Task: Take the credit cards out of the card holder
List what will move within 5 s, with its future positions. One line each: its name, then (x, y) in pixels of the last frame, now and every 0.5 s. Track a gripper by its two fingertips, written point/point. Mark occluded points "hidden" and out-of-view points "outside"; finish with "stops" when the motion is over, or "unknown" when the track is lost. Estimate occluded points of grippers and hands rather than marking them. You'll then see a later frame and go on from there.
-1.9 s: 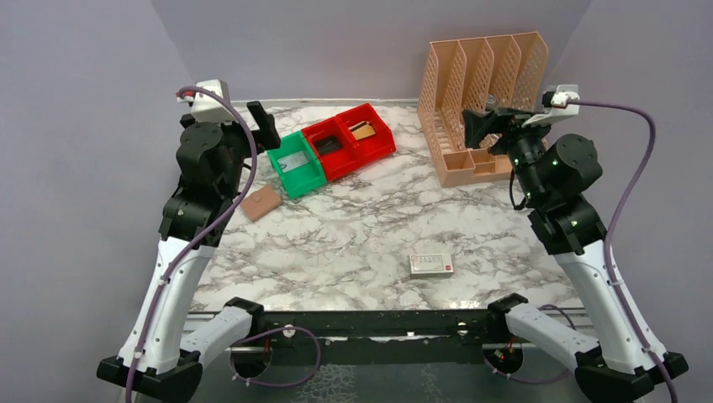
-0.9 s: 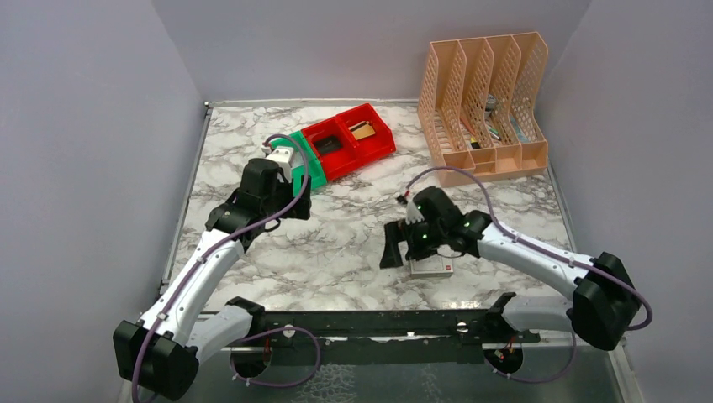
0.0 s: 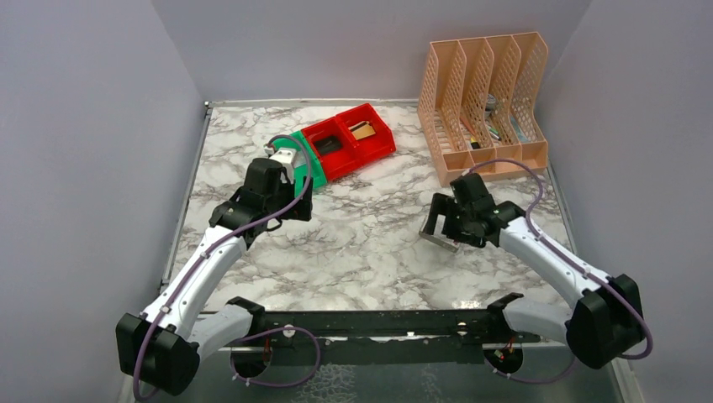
small white box: (442, 236) (442, 237) (498, 238) (500, 238) (500, 238) (500, 238) (500, 238) (500, 238) hidden (500, 238) (500, 238)
green bin: (295, 165) (295, 165) (295, 165) (295, 165) (295, 165) (295, 165) (295, 165) (305, 168) (325, 175) (336, 185) (338, 193)
red double bin: (349, 141) (349, 141) (349, 141) (349, 141) (349, 141) (349, 141) (349, 141) (363, 153) (387, 169) (400, 181) (402, 188)
robot's left gripper: (278, 200)/(311, 205) (277, 202)/(311, 206) (276, 205)/(309, 208) (272, 205)/(306, 205) (265, 210)/(298, 201) (250, 210)/(284, 199) stops
robot's right gripper: (425, 231)/(455, 239) (376, 241)/(405, 236) (441, 222)/(470, 230) (425, 210)/(451, 217) (359, 177)/(382, 174) (347, 148)/(364, 145) (350, 149)/(359, 147) (363, 160)/(370, 159) (388, 179)/(395, 179) (400, 196)/(407, 196) (400, 198)/(407, 198)

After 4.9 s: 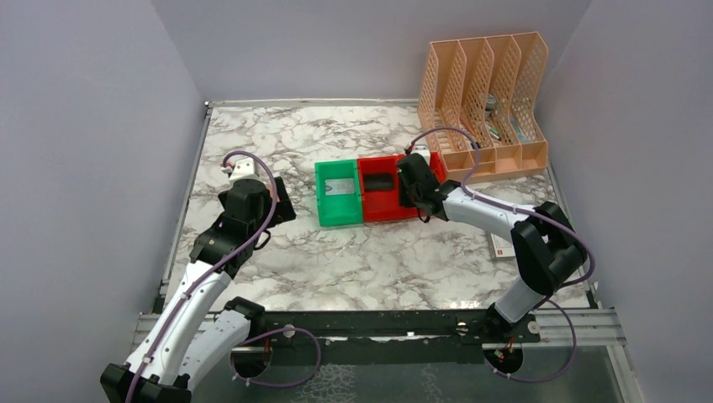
brown leather card holder: (261, 203) (261, 203) (261, 203) (261, 201) (272, 209) (288, 228) (304, 248) (330, 273) (365, 291) stops
robot's left gripper: (254, 210)/(289, 201) (258, 213)/(291, 203) (245, 194)/(274, 178) (242, 211)/(263, 192) (252, 207)/(268, 195) (270, 231)/(285, 220) (287, 251)/(301, 239) (307, 270)/(324, 260) (349, 274)/(379, 277) (317, 266)/(350, 259) (302, 266)/(334, 256)
robot's right gripper: (400, 198)/(407, 197) (397, 203)/(406, 203) (391, 205)/(411, 203) (393, 207)/(412, 205) (396, 218)/(415, 216) (392, 222)/(411, 219) (388, 228)/(406, 226) (387, 233)/(403, 232) (398, 249)/(414, 250) (392, 264)/(404, 261) (365, 282)/(373, 275)

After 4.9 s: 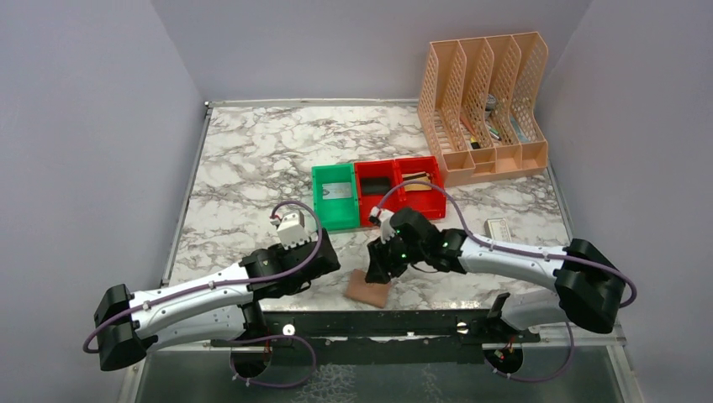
brown leather card holder: (368, 288) (368, 288) (371, 283) (374, 278) (376, 276) (377, 276) (377, 275) stops
robot's left gripper: (302, 266)/(334, 255) (298, 265)/(330, 254) (297, 264)/(329, 252) (300, 263)/(334, 254) (337, 270)/(367, 267) (354, 278)/(371, 273) (360, 274)/(366, 271) (362, 270)/(369, 268) (363, 269)/(370, 267) (363, 269)/(370, 267) (350, 269)/(373, 263)
robot's right gripper: (367, 279)/(375, 272) (362, 284)/(370, 277) (368, 276)/(372, 273) (378, 267)/(381, 267) (379, 265)/(382, 265) (379, 265)/(381, 266) (384, 265)/(386, 266) (391, 263)/(401, 263) (384, 265)/(395, 261) (392, 260)/(397, 259) (394, 257)/(395, 257)

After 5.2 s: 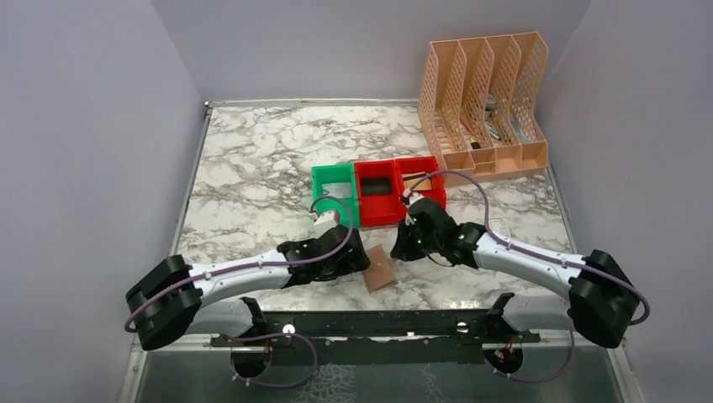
robot's left gripper: (340, 268)/(368, 261) (323, 256)/(352, 246) (315, 256)/(344, 245) (316, 257)/(345, 247) (343, 256)/(369, 253) (348, 256)/(372, 253) (349, 264)/(373, 261) (366, 263)/(382, 261) (387, 262)/(396, 262) (387, 270)/(392, 269) (379, 269)/(385, 269)
robot's right gripper: (393, 253)/(394, 253) (376, 248)/(377, 248) (369, 250)/(370, 250) (392, 249)/(393, 249) (413, 259)/(414, 259) (411, 258)/(412, 259) (409, 257)/(410, 258) (409, 257)/(410, 257) (412, 240)/(422, 242) (397, 243)/(399, 243) (388, 264)/(389, 264)

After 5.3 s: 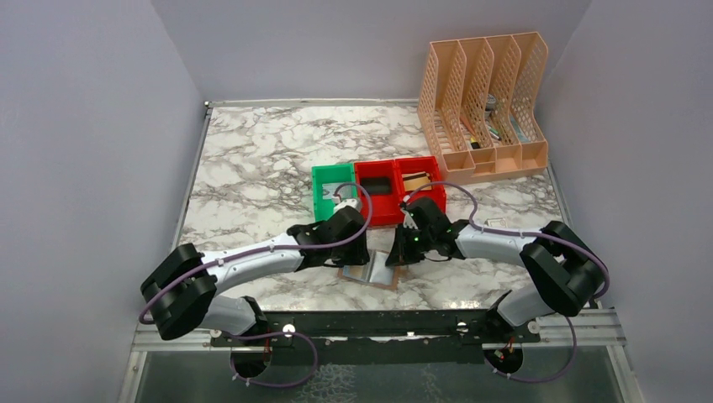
robot's left gripper: (356, 257)/(368, 258) (348, 262)/(355, 263) (347, 266)/(353, 265) (344, 268)/(352, 266) (344, 263)/(356, 261) (350, 263)/(360, 261) (348, 266)/(358, 264) (351, 267)/(358, 265) (368, 262)/(373, 261) (370, 267)/(382, 266) (380, 266)/(400, 267)
robot's right gripper: (387, 263)/(388, 263) (381, 258)/(383, 258) (368, 265)/(371, 265) (370, 264)/(371, 264) (369, 265)/(370, 265) (370, 266)/(370, 266) (370, 266)/(370, 266) (370, 266)/(370, 266) (373, 264)/(378, 265) (401, 241)/(409, 243) (413, 228)/(421, 230)

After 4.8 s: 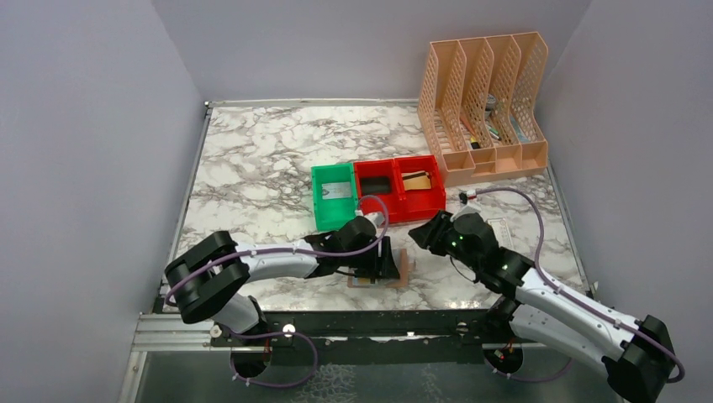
robot's left gripper: (383, 274)/(398, 274) (373, 262)/(394, 263) (345, 259)/(370, 257) (333, 257)/(361, 255) (357, 267)/(377, 268) (376, 262)/(391, 262) (377, 266)/(387, 265) (373, 267)/(383, 265) (375, 266)/(384, 265) stops
robot's right gripper: (411, 231)/(419, 234) (411, 229)/(418, 230) (389, 249)/(393, 249) (390, 265)/(391, 265) (399, 273)/(400, 273) (399, 272)/(400, 273) (401, 273)/(402, 274) (394, 262)/(395, 262) (397, 271)/(398, 271) stops

